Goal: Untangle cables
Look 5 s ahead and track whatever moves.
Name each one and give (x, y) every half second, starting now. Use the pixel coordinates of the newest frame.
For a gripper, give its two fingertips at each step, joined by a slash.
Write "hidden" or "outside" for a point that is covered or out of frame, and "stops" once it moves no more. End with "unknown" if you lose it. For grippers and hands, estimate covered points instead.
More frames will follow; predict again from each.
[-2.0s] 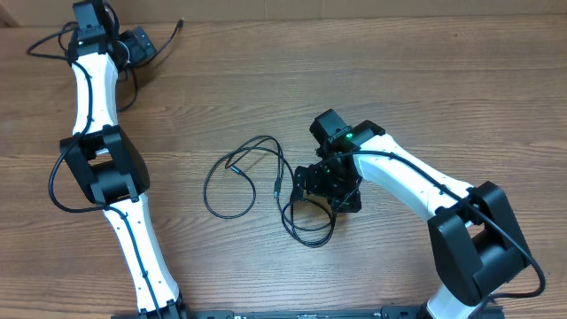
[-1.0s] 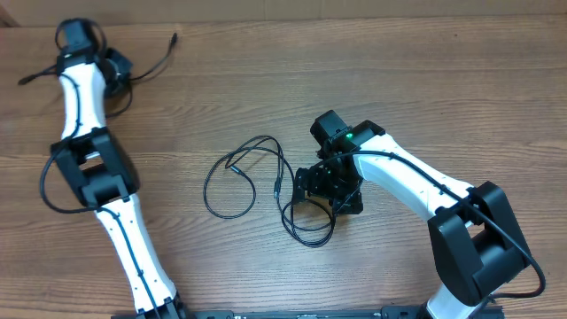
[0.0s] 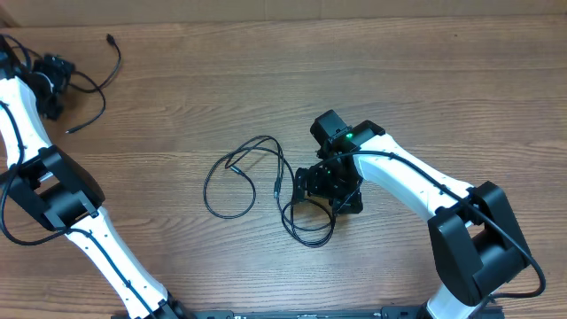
black cable with wide plug: (71, 80) (71, 80) (71, 80) (69, 80) (65, 80) (64, 80) (64, 80) (61, 74) (64, 69) stops
robot's left gripper: (63, 107)/(73, 74) (50, 132)/(69, 114) (60, 124)/(60, 124) (72, 132)/(72, 132) (109, 108)/(109, 108) (97, 111)/(112, 100) (84, 127)/(110, 117) (107, 112)/(107, 112) (124, 73)/(124, 72) (122, 88)/(141, 61) (111, 70)/(141, 43)
robot's right gripper: (295, 203)/(335, 211) (295, 202)/(334, 211) (295, 202)/(334, 211) (295, 202)/(334, 211) (295, 203)/(334, 210) (296, 205)/(335, 211) (295, 204)/(335, 210) (294, 202)/(334, 209) (295, 203)/(334, 210) (295, 204)/(335, 211) (323, 205)/(365, 215)

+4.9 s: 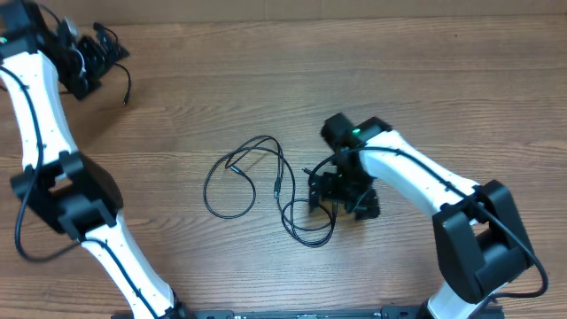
black USB cable: (257, 183) (257, 183) (257, 183) (257, 183) (257, 183) (269, 151) (284, 111) (299, 71) (265, 63) (249, 78) (273, 66)
thin black cable with silver plug: (292, 195) (292, 195) (292, 195) (292, 195) (292, 195) (298, 178) (305, 158) (312, 137) (269, 121) (257, 159) (276, 126)
robot's left gripper: (103, 79)/(130, 50) (208, 83)/(247, 72) (218, 116)/(263, 111) (217, 136)/(262, 136) (224, 147)/(253, 153) (241, 158)/(241, 158) (288, 54)/(288, 54) outside outside outside outside
robot's right gripper: (314, 211)/(355, 218) (363, 193)/(409, 206) (370, 195)/(417, 208) (369, 190)/(415, 203) stops

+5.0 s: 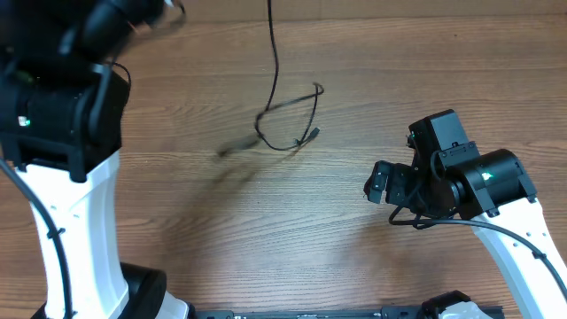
black USB cable: (273, 66) (269, 78) (296, 69) (309, 71) (310, 73) (292, 73) (274, 73) (201, 49) (125, 129) (139, 136) (165, 146)
thin black cable with silver plug: (276, 126) (278, 142) (289, 128) (300, 133) (300, 135) (318, 141) (335, 148) (397, 141) (428, 169) (423, 174) (421, 173)
robot's left gripper: outside outside outside outside outside outside outside outside outside outside (158, 43)/(158, 43)
robot's right gripper: (369, 190)/(415, 203) (366, 180)/(411, 194) (332, 127)/(368, 139) (329, 93)/(352, 122) (316, 102)/(328, 119) (316, 113)/(316, 114) (359, 139)/(359, 139) (479, 171)/(479, 171) (524, 192)/(524, 192) (449, 143)/(473, 175) (387, 150)/(422, 172)

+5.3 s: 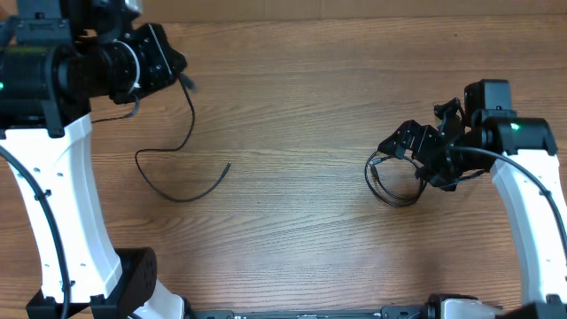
black USB cable: (177, 154) (201, 145) (237, 130) (274, 114) (267, 130) (257, 148) (253, 169) (281, 185) (282, 168) (281, 167) (286, 165)
robot's left gripper: (187, 63)/(187, 63) (231, 35)/(231, 35) (260, 12)/(260, 12) outside outside outside (152, 90)/(201, 57) (215, 94)/(264, 77) (261, 106)/(294, 76) (283, 106)/(298, 90) (296, 102)/(296, 101)
robot's right gripper: (381, 149)/(415, 172) (374, 157)/(404, 173) (326, 171)/(331, 149) (272, 151)/(292, 128) (277, 122)/(288, 116) (284, 133)/(284, 133) (274, 141)/(274, 141) (280, 134)/(280, 134) (280, 129)/(280, 129) (276, 131)/(276, 131) (276, 132)/(276, 132)

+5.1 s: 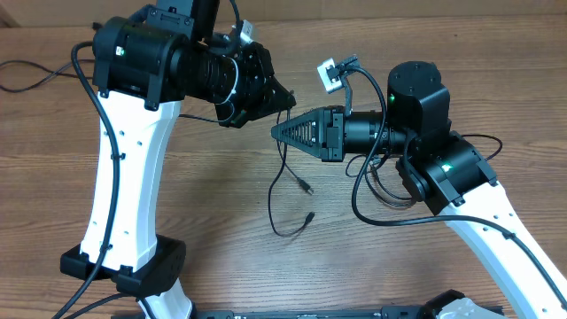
black USB cable: (287, 164) (283, 164) (258, 154) (222, 149) (173, 143) (136, 135) (123, 130) (82, 130) (71, 137) stops
robot's left gripper: (292, 101)/(292, 101) (275, 97)/(275, 97) (235, 87)/(235, 87) (173, 76)/(173, 76) (113, 74)/(113, 74) (73, 70)/(73, 70) (73, 56)/(73, 56) outside outside outside (36, 103)/(66, 75)
robot's right gripper: (276, 132)/(276, 132) (273, 138)/(292, 138) (308, 152)/(345, 165) (321, 148)/(362, 162) stops

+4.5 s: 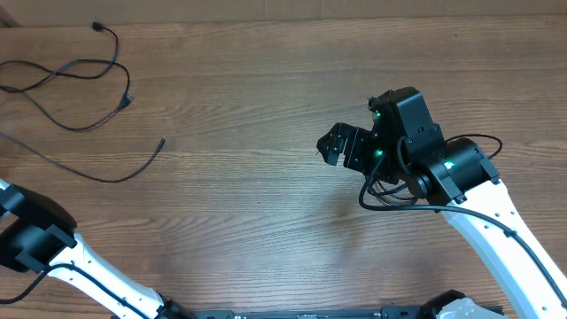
black USB cable: (66, 137) (66, 137) (66, 137) (70, 141) (74, 145) (73, 144) (71, 142) (71, 142) (68, 142) (62, 150) (57, 151)
robot's left gripper: outside (28, 103)/(59, 75) (86, 127)/(108, 94) (94, 138)/(103, 104) (103, 133)/(103, 133) (69, 165)/(70, 162) (35, 155)/(49, 123) (9, 143)/(22, 120) (22, 146)/(28, 136) (4, 163)/(5, 161) outside

